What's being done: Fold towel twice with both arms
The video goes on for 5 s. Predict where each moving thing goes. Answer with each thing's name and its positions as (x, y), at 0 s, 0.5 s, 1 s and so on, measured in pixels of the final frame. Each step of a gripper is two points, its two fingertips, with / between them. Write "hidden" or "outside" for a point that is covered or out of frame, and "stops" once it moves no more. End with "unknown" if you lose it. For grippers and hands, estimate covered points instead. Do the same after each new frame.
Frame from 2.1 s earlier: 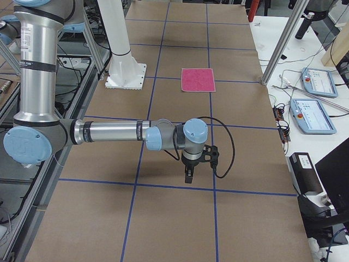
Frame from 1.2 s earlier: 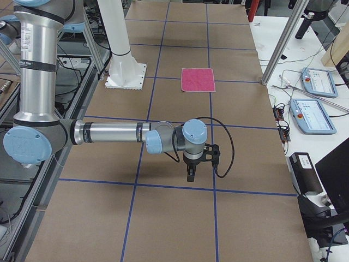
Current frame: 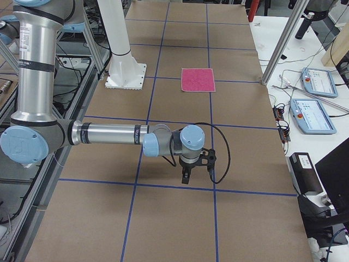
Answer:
robot's left gripper: outside/(187, 0) outside/(187, 0) outside/(187, 0) outside/(188, 0) outside/(188, 1) outside/(190, 2) (195, 6)/(196, 10) (197, 24)/(200, 28) (194, 33)/(199, 37) (192, 39)/(197, 43) (192, 39)/(197, 43)
robot's right gripper: (187, 161)/(185, 179) (187, 161)/(184, 179) (188, 160)/(186, 178) (189, 158)/(187, 176) (189, 149)/(188, 167) (190, 143)/(190, 160) (195, 126)/(194, 142) (198, 99)/(193, 112) (189, 85)/(182, 94) (186, 84)/(178, 92) (187, 85)/(180, 91)

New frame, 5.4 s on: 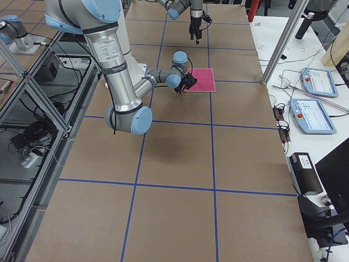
robot's left gripper: (192, 40)/(197, 43) (192, 40)/(197, 43) (192, 40)/(197, 44) (192, 40)/(197, 44) (192, 40)/(197, 44) (191, 42)/(196, 46) (187, 50)/(192, 55) (181, 57)/(185, 62) (180, 63)/(183, 67) (179, 65)/(182, 69) (179, 66)/(181, 69)
robot's right gripper: (187, 87)/(180, 93) (186, 88)/(181, 92) (186, 88)/(181, 92) (185, 88)/(182, 91) (183, 90)/(183, 90) (183, 88)/(183, 88) (182, 87)/(182, 87) (180, 87)/(180, 87) stops

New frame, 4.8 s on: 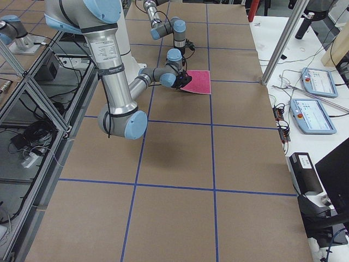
pink and gray towel: (195, 81) (195, 81) (195, 81) (195, 81) (195, 81) (194, 82) (195, 82) (197, 81) (200, 81) stops
robot's left gripper: (179, 66)/(181, 69) (179, 67)/(181, 70) (179, 67)/(181, 70) (180, 69)/(181, 70) (180, 69)/(180, 69) (180, 68)/(180, 68) (186, 65)/(186, 65) (197, 63)/(197, 63) (203, 64)/(203, 64) (206, 65)/(206, 65) (206, 65)/(206, 65)
robot's right gripper: (179, 87)/(179, 87) (179, 87)/(179, 87) (179, 87)/(179, 87) (179, 87)/(179, 87) (179, 87)/(179, 87) (178, 87)/(178, 87) (181, 87)/(181, 87) (193, 87)/(193, 87) (203, 87)/(203, 87) (206, 87)/(206, 87) (208, 87)/(206, 88)

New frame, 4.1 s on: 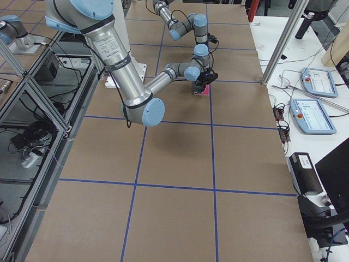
robot's left gripper: (204, 65)/(204, 65) (206, 66)/(206, 66) (206, 65)/(207, 65) (205, 61)/(211, 65) (206, 59)/(213, 63) stops
robot's right gripper: (204, 87)/(204, 87) (206, 87)/(206, 87) (209, 86)/(205, 89) (213, 82)/(203, 89) (206, 83)/(197, 90) (200, 86)/(192, 92) (199, 88)/(191, 93) (200, 90)/(193, 94) (199, 92)/(196, 93) (198, 91)/(197, 92) (193, 88)/(193, 89)

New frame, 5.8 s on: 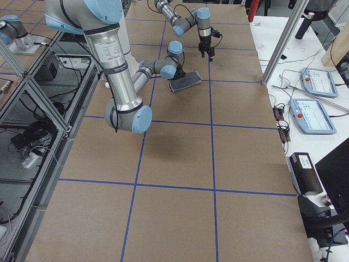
pink and gray towel: (184, 81) (177, 80) stops
robot's left gripper: (204, 57)/(211, 60) (204, 57)/(211, 61) (204, 57)/(211, 61) (202, 56)/(209, 59) (197, 55)/(204, 57) (193, 57)/(199, 60) (188, 62)/(193, 65) (189, 66)/(192, 68) (190, 68)/(192, 71) (191, 70)/(193, 72) (192, 71)/(193, 73)
robot's right gripper: (171, 78)/(171, 78) (163, 74)/(163, 74) (168, 70)/(159, 74) (187, 74)/(176, 81) (198, 84)/(189, 92) (201, 92)/(193, 102) (202, 96)/(194, 106) stops

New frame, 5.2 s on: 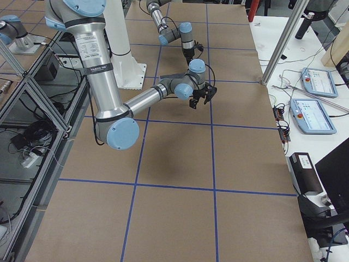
pink and gray towel: (177, 80) (178, 80) (180, 80) (187, 80) (189, 81) stops
robot's left gripper: (192, 71)/(193, 73) (193, 72)/(193, 72) (198, 73)/(198, 73) (206, 76)/(206, 76) (211, 74)/(212, 74) (203, 63)/(207, 66) (189, 54)/(193, 56) (180, 58)/(185, 61) (175, 67)/(179, 70) (175, 68)/(179, 71) (177, 71)/(180, 74)

